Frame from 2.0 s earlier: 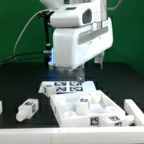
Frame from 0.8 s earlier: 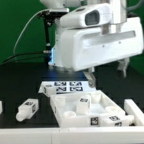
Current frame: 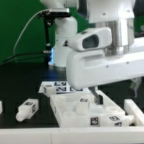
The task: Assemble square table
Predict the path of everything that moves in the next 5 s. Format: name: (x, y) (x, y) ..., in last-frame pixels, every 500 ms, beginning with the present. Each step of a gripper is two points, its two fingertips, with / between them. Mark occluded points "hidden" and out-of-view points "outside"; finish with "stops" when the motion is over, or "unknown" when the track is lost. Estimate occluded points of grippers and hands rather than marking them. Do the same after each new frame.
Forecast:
white square tabletop: (85, 110) (85, 110) (85, 110) (85, 109) (85, 109) (85, 109) (85, 109) (85, 107) (82, 107) (80, 106) (80, 106)
white table leg: (116, 122) (116, 122) (116, 122) (116, 122) (116, 122) (116, 122) (115, 122) (113, 121) (111, 120) (113, 113) (119, 91)
white table leg: (84, 104) (84, 104) (84, 104) (84, 104) (84, 104) (84, 104) (83, 104) (83, 102) (81, 101) hidden (79, 101)
gripper: (101, 102)/(128, 96) (100, 107)/(127, 101) (94, 117)/(121, 112) (94, 117)/(122, 112) (98, 119)/(126, 117) (96, 122)/(125, 120) (97, 123)/(125, 121) (98, 125)/(125, 123) (103, 125)/(120, 124) (107, 117)/(119, 116) (112, 97)/(124, 96)

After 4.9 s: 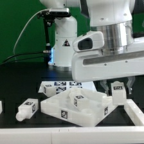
white table leg: (119, 93) (119, 84) (120, 81) (118, 80) (115, 82) (113, 88) (113, 91) (113, 92) stops
gripper: (112, 96)/(124, 95) (112, 88)/(124, 87) (115, 82)/(126, 81) (112, 80)/(121, 79) (111, 82)/(120, 81) (109, 92)/(118, 91) (104, 93)/(121, 92) (92, 79)/(113, 77) (91, 81)/(112, 79) (69, 81)/(90, 80) (61, 83)/(82, 82)

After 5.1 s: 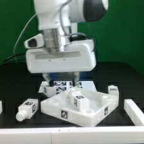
white square tabletop: (80, 106) (80, 106) (80, 106) (80, 106) (84, 107) (87, 108) (88, 108) (93, 109) (100, 111) (103, 114) (105, 116)
white table leg: (79, 101) (79, 101) (87, 101) (87, 101) (91, 100) (92, 103) (89, 110) (95, 111) (104, 112) (106, 115) (108, 118)
gripper: (54, 86)/(74, 86) (47, 91)/(67, 91) (49, 100)/(67, 103) (50, 101)/(66, 103) (57, 103)/(60, 103) (59, 106)/(60, 106) (59, 106)/(61, 106) (66, 114)/(68, 114) (67, 115)/(69, 115) (68, 118)/(70, 118) (68, 120)/(71, 120)

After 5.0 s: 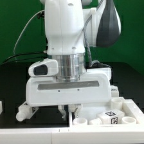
white table leg: (108, 118) (108, 118) (108, 118) (108, 118) (108, 118) (108, 118) (108, 118) (106, 117) (103, 113) (102, 100) (103, 95)
gripper: (68, 120)/(71, 120) (67, 121)/(72, 121) (60, 108)/(84, 107) (74, 104)/(102, 106) (78, 105)/(105, 108) (90, 110)/(114, 115) (88, 112)/(110, 118) (93, 116)/(115, 123) (99, 118)/(108, 121) (100, 98)/(109, 100) (100, 98)/(108, 100)

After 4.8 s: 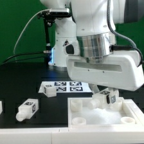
white table leg: (103, 99) (104, 90) (103, 89) (102, 89) (92, 88) (90, 88) (87, 91) (87, 93) stops
gripper: (100, 100)/(109, 102) (103, 89)/(109, 92) (103, 90)/(109, 93) (104, 88)/(108, 92) (97, 88)/(100, 92) (91, 87)/(93, 91) (88, 90)/(89, 95) (89, 93)/(91, 97) (88, 91)/(92, 100) (87, 79)/(93, 87) (93, 77)/(102, 85)

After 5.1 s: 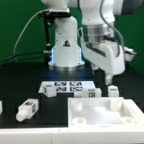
gripper: (97, 76)/(107, 83) (99, 77)/(112, 84) (104, 78)/(124, 83) (106, 83)/(128, 85) (105, 86)/(126, 85) (103, 82)/(125, 82) (99, 85)/(121, 86) (101, 86)/(123, 86) (100, 86)/(121, 88) (106, 92)/(127, 93) (106, 93)/(126, 96)

